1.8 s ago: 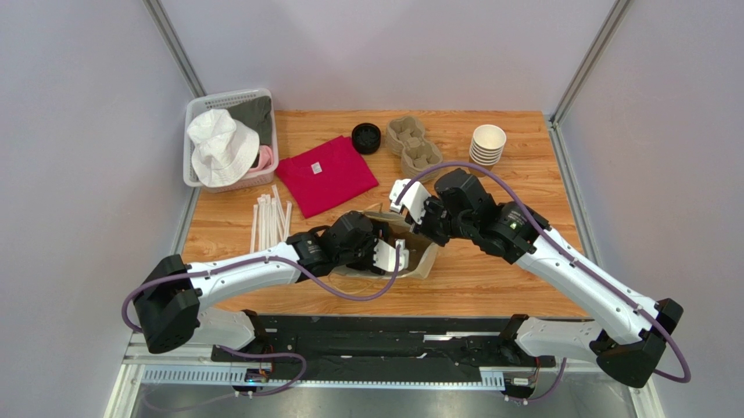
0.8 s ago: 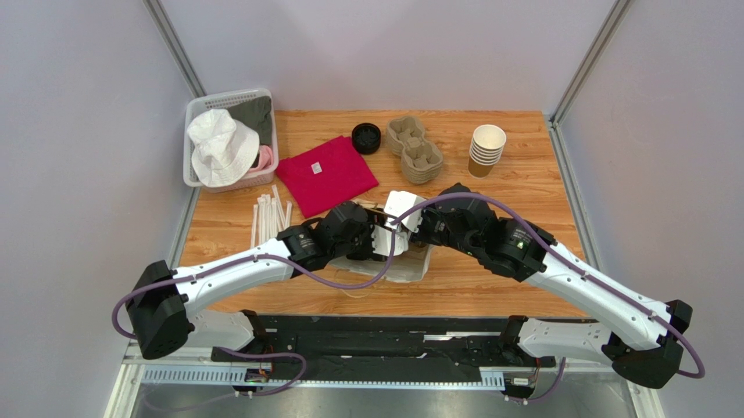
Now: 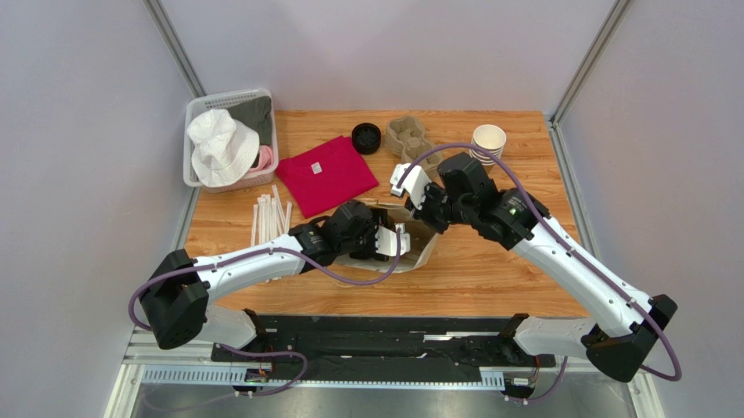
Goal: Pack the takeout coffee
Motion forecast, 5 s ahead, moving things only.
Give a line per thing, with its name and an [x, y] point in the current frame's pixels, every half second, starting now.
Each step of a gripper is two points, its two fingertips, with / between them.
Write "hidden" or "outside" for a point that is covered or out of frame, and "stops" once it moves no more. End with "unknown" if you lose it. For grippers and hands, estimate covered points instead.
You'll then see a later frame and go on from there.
coffee cup with black lid: hidden hidden hidden hidden hidden hidden hidden hidden [369, 246] [369, 235] [369, 226]
robot's left gripper: [371, 215]/[372, 240] [370, 217]/[371, 243] [371, 219]/[369, 250] [371, 219]/[369, 252] [371, 219]/[368, 252] [372, 216]/[369, 250] [372, 216]/[368, 250] [372, 212]/[368, 248] [373, 204]/[370, 240] [374, 192]/[375, 224] [356, 171]/[360, 179]

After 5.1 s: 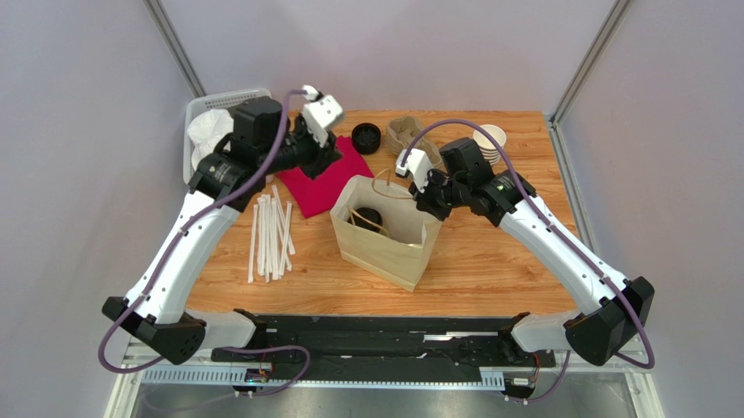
white wrapped straw: [276, 236] [276, 236] [276, 236] [276, 236] [275, 234] [295, 189] [331, 116] [351, 127] [354, 130] [366, 133] [381, 171]
robot's left gripper: [338, 150]/[343, 155] [286, 209]/[296, 209] [283, 218]/[295, 218] [283, 217]/[295, 218] [289, 219]/[290, 219] [286, 130]/[286, 130] [326, 90]/[326, 90] [352, 108]/[352, 108] [358, 113]/[358, 113] [346, 111]/[364, 132] [292, 129]/[319, 140]
robot's right gripper: [419, 207]/[419, 207] [419, 209]/[421, 206] [418, 217]/[426, 202] [415, 210]/[428, 187] [413, 200]/[430, 170] [417, 189]/[439, 154] [399, 142]/[422, 111] [354, 103]/[372, 82] [341, 101]/[354, 82] [346, 91]/[346, 91] [359, 125]/[359, 125]

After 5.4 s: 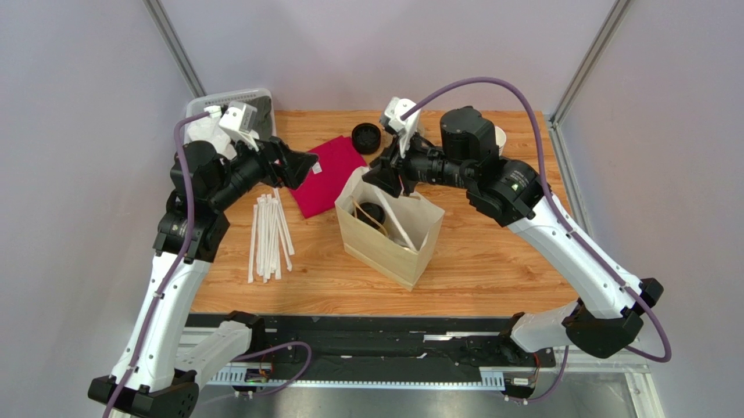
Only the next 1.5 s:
white wrapped straw: [392, 216] [389, 231] stops
robot's left gripper: [288, 146]/[316, 154] [283, 160]/[314, 164] [284, 160]/[313, 167] [285, 180]/[313, 186]
robot's right gripper: [363, 177]/[370, 165] [369, 175]/[390, 142] [445, 145]/[480, 126] [476, 194]/[511, 187]

